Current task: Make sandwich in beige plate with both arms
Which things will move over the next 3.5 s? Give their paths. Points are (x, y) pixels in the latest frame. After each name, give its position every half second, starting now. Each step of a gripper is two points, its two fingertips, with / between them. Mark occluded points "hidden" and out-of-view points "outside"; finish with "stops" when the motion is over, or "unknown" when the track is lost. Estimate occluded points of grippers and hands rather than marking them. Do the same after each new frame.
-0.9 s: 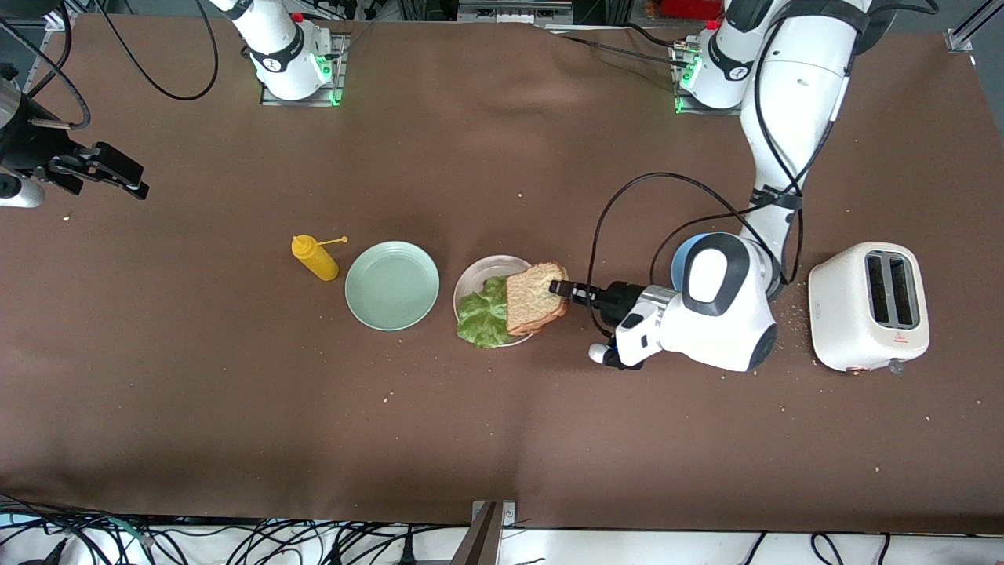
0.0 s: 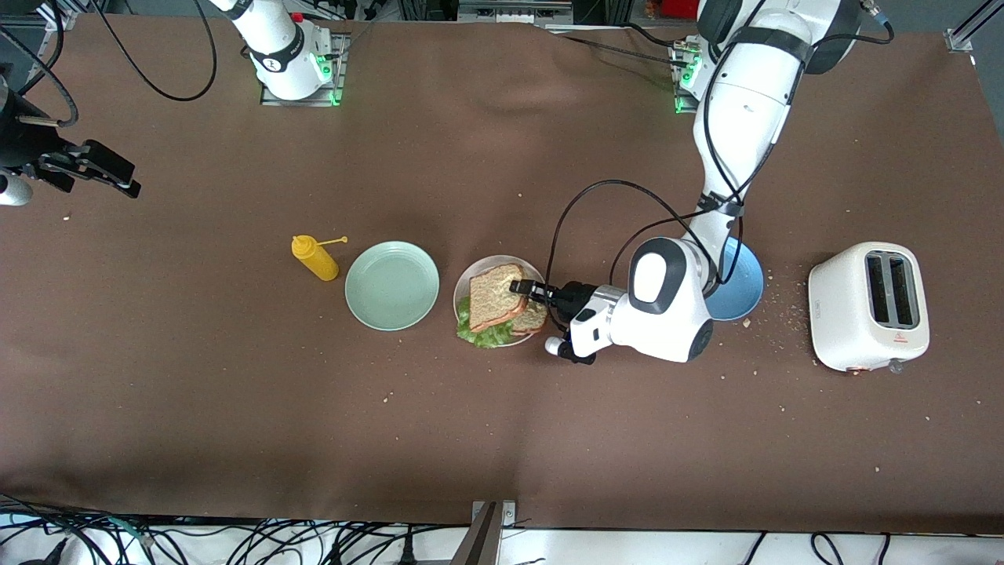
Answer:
robot's left gripper: (511, 285)/(513, 286) (511, 290)/(524, 295) (575, 335)/(600, 336) (693, 343)/(729, 339) (777, 336)/(822, 331) (831, 308)/(885, 303) (846, 243)/(906, 241) (866, 221)/(932, 220)

